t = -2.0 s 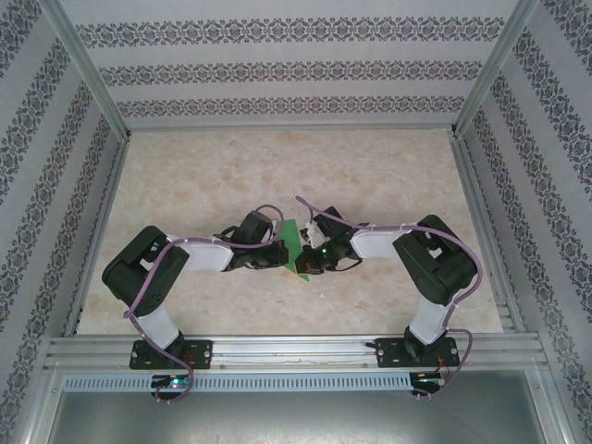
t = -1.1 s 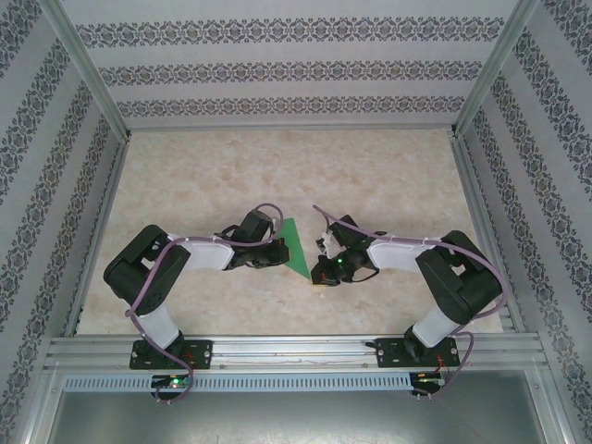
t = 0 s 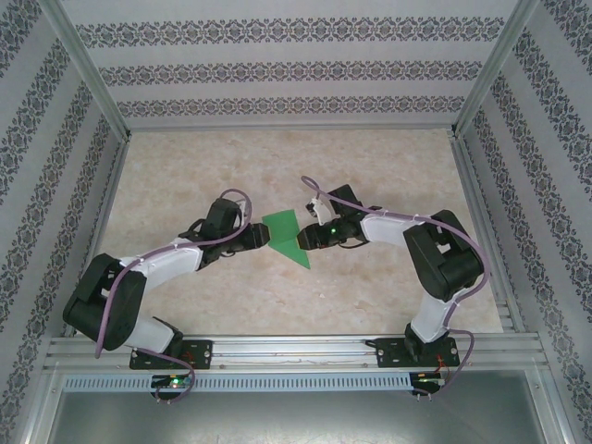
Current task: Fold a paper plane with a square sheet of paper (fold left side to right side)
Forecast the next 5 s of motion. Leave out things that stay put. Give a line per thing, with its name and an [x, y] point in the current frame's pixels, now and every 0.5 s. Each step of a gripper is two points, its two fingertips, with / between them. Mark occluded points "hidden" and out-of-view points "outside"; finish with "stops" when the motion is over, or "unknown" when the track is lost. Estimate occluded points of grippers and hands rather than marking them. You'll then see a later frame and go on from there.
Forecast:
robot's left gripper: [257, 236]/[267, 234] [253, 238]/[263, 233] [264, 233]/[273, 229] [271, 230]/[274, 228] [274, 225]/[275, 225] [277, 223]/[278, 222] [277, 223]/[278, 222] [276, 223]/[278, 222] [266, 222]/[271, 219] [244, 223]/[249, 220] [251, 234]/[257, 231]
robot's right gripper: [298, 244]/[307, 242] [300, 241]/[300, 241] [302, 241]/[302, 241] [303, 240]/[303, 240] [306, 236]/[315, 233] [287, 258]/[300, 249] [291, 256]/[302, 248] [294, 255]/[302, 250] [298, 252]/[298, 252] [295, 251]/[295, 251] [290, 256]/[290, 256]

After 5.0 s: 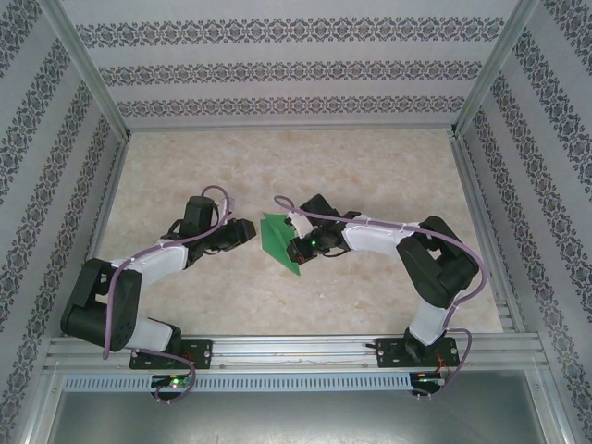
robot's left gripper: [251, 234]/[257, 231] [261, 248]/[269, 244] [267, 241]/[275, 237] stops
robot's right gripper: [290, 256]/[290, 256] [289, 258]/[289, 258] [287, 259]/[287, 259] [287, 260]/[287, 260] [287, 260]/[288, 259] [287, 246]/[293, 246] [282, 242]/[287, 242] [285, 243]/[286, 243] [290, 245]/[290, 245] stops

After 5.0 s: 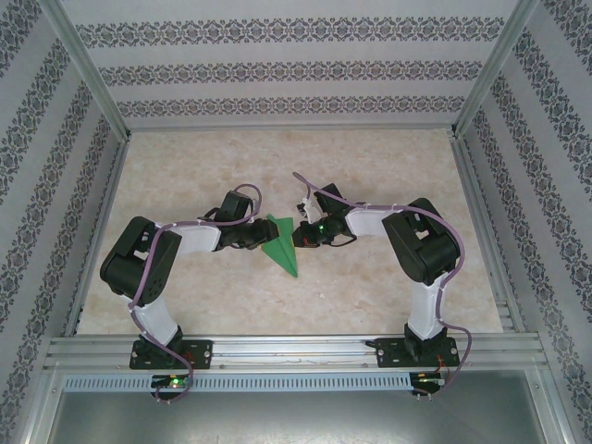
robot's left gripper: [268, 239]/[277, 235] [268, 239]/[277, 235] [268, 239]/[277, 235] [268, 239]/[277, 235] [271, 233]/[277, 230] [288, 236]/[288, 236] [284, 242]/[284, 242] stops
robot's right gripper: [293, 244]/[293, 244] [293, 245]/[293, 245] [293, 246]/[293, 246] [293, 246]/[293, 246] [293, 246]/[293, 246] [293, 247]/[293, 247] [293, 247]/[293, 247] [293, 246]/[293, 246] [293, 238]/[299, 238] [292, 259]/[292, 259] [291, 265]/[291, 265]

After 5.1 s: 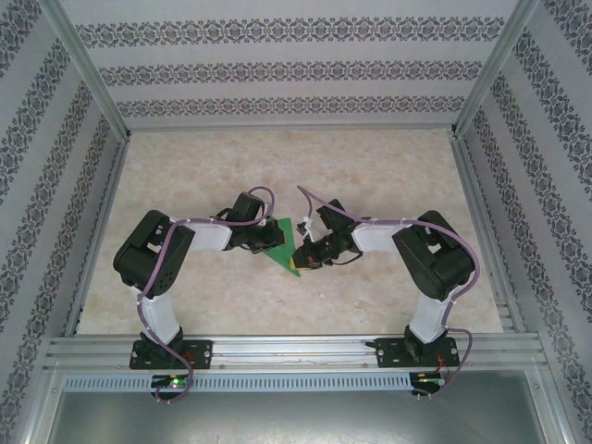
robot's right gripper: [292, 267]/[292, 267] [294, 271]/[294, 271] [294, 274]/[295, 274] [295, 274]/[295, 274] [296, 275]/[296, 275] [302, 282]/[302, 282] [288, 263]/[288, 263] stops

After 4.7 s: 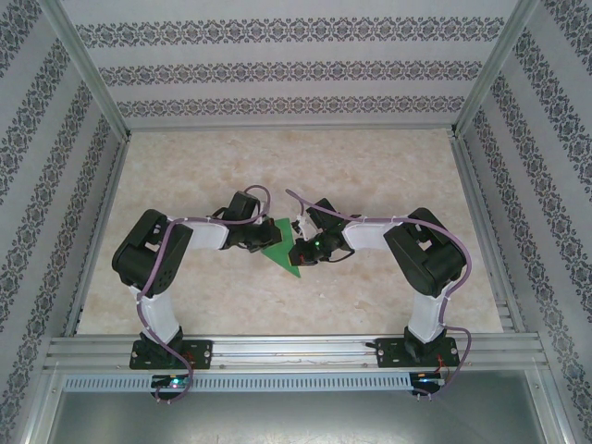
robot's left gripper: [280, 239]/[280, 239] [272, 229]/[272, 229] [260, 211]/[261, 211] [255, 207]/[255, 207] [280, 236]/[280, 236] stops
robot's right gripper: [290, 265]/[291, 265] [290, 265]/[291, 265] [289, 266]/[289, 266] [289, 267]/[289, 267] [289, 267]/[289, 267] [290, 268]/[291, 268] [294, 275]/[294, 275] [301, 285]/[301, 285] [285, 260]/[285, 260] [278, 250]/[278, 250] [279, 253]/[279, 253]

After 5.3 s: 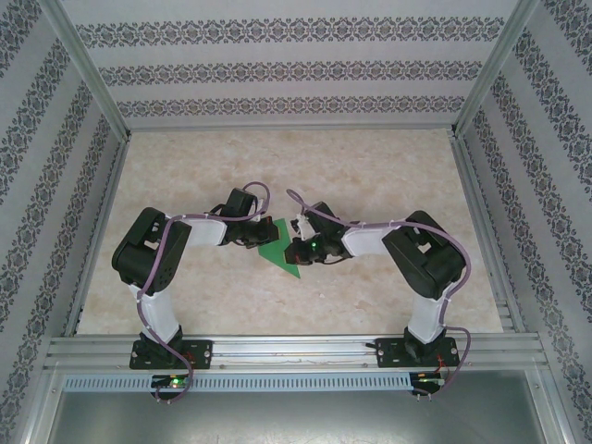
green folded paper: [277, 244] [276, 243] [274, 243] [274, 242] [274, 242] [273, 237] [274, 217] [275, 197] [277, 187] [281, 188] [283, 185]
robot's left gripper: [277, 237]/[277, 237] [277, 237]/[277, 237] [275, 231]/[277, 230] [253, 209]/[261, 207] [228, 217]/[240, 214] [229, 212]/[241, 210] [248, 193]/[256, 193] [269, 188]/[275, 189] [276, 190]/[280, 190] [277, 189]/[279, 189] [282, 187]/[283, 188]
robot's right gripper: [285, 261]/[285, 261] [294, 271]/[294, 271] [306, 278]/[307, 278] [294, 248]/[303, 247] [284, 247]/[290, 246] [287, 238]/[288, 238] [300, 195]/[300, 195] [294, 195]/[294, 194] [289, 198]/[289, 198] [288, 198]/[289, 198] [310, 194]/[314, 192]

